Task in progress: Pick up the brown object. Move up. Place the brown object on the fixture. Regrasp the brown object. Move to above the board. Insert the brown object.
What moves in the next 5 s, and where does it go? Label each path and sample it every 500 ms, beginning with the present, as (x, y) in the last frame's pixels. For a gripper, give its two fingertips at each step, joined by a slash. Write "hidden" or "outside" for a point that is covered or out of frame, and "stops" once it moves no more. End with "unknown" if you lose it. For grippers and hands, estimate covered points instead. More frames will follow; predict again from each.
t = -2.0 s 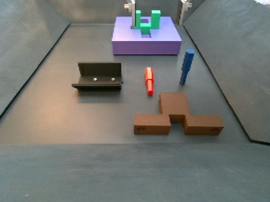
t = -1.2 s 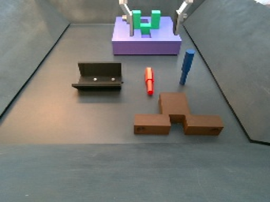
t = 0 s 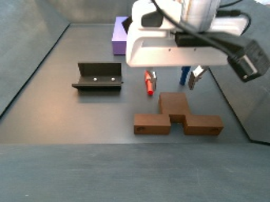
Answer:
brown T-shaped block: (177, 116) (177, 115) (177, 115) (178, 114) (175, 113) (176, 113) (178, 110) (181, 97) (181, 100) (171, 85) (158, 60)
gripper: (153, 87)/(187, 87) (153, 100)/(186, 100) (153, 104)/(185, 103) (163, 102)/(177, 102) (161, 101)/(175, 101) (160, 100)/(174, 100) (163, 98)/(177, 98) (164, 86)/(180, 86) (164, 86)/(180, 87) (158, 74)/(175, 75) (147, 37)/(165, 39)

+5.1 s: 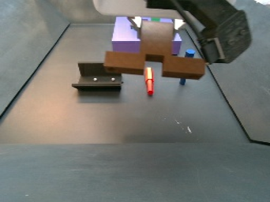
brown T-shaped block: (155, 54) (142, 46) (128, 38) (115, 30) (104, 43) (93, 56) (89, 64) (90, 67) (93, 70) stops
gripper: (144, 33)/(162, 35) (125, 12)/(143, 14) (115, 1)/(133, 2) (104, 3)/(122, 4) (95, 19)/(111, 20) (87, 35)/(102, 36) (80, 46)/(93, 46) (80, 48)/(94, 48) (88, 52)/(101, 53) (88, 52)/(102, 53) (76, 47)/(106, 50)

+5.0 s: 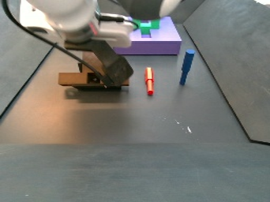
gripper: (76, 47)/(106, 50) (71, 42)/(103, 44) (70, 40)/(103, 40) (68, 41)/(101, 39) (68, 34)/(101, 33) (71, 29)/(104, 29) (75, 33)/(107, 33) (78, 43)/(109, 43) (78, 49)/(108, 49) (78, 54)/(109, 55) (79, 58)/(110, 59)

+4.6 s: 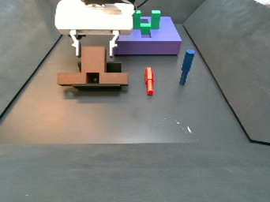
brown T-shaped block: (93, 70) (93, 70) (94, 70) (96, 70) (97, 69) (94, 46) (87, 12) hidden hidden hidden hidden
gripper: (79, 56)/(109, 56) (80, 58)/(110, 59) (89, 58)/(103, 58) (89, 58)/(103, 58) (91, 57)/(105, 57) (88, 39)/(102, 39) outside outside outside outside outside

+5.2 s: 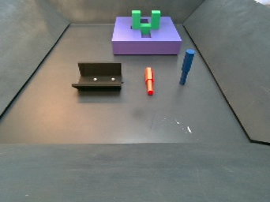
brown T-shaped block: hidden hidden hidden hidden hidden (149, 0) (147, 2) (146, 6) (146, 13) (146, 19) (145, 21)
gripper: outside outside outside outside outside outside outside outside outside (144, 4)/(144, 8) (143, 5)/(143, 8)

